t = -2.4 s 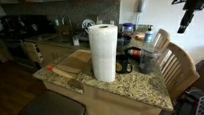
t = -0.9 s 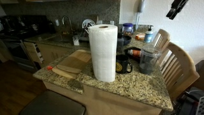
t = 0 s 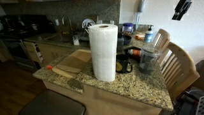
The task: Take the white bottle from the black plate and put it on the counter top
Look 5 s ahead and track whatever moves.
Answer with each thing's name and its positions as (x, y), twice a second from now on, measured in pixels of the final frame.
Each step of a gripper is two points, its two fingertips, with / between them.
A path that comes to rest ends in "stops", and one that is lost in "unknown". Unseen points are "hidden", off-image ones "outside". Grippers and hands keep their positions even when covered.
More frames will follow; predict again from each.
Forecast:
gripper: (178, 20)/(174, 20) (169, 22)/(164, 26) (165, 24)/(158, 31) (165, 24)/(159, 31) (162, 25)/(153, 29) (163, 23)/(152, 26) (154, 21)/(142, 23) (147, 21)/(135, 23) (148, 33)/(136, 36) (147, 35)/(136, 39) (145, 42)/(134, 46)

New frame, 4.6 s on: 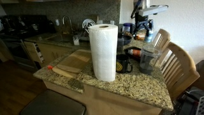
white bottle with orange label: (135, 53) (135, 53) (135, 53) (135, 53) (135, 53) (135, 53) (135, 53) (135, 53) (135, 53) (135, 51) (137, 37)
gripper: (147, 37)/(135, 40) (146, 42)/(135, 46) (146, 40)/(140, 45) (144, 41)/(141, 46) (142, 43)/(141, 48) (140, 48)/(139, 52) (139, 50)/(139, 54) (138, 53)/(137, 57) (139, 55)/(138, 58) (138, 54)/(137, 57) (139, 39)/(136, 41)

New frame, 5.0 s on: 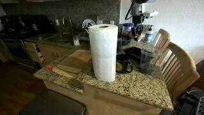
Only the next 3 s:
white bottle with orange label: (137, 37) (143, 32) (144, 34) (141, 41) (141, 44) stops
gripper: (139, 39)/(136, 41) (147, 30)/(142, 31) (147, 36)/(141, 37) (144, 45)/(139, 45) (144, 46)/(138, 46) (145, 41)/(136, 41) (142, 26)/(133, 26)

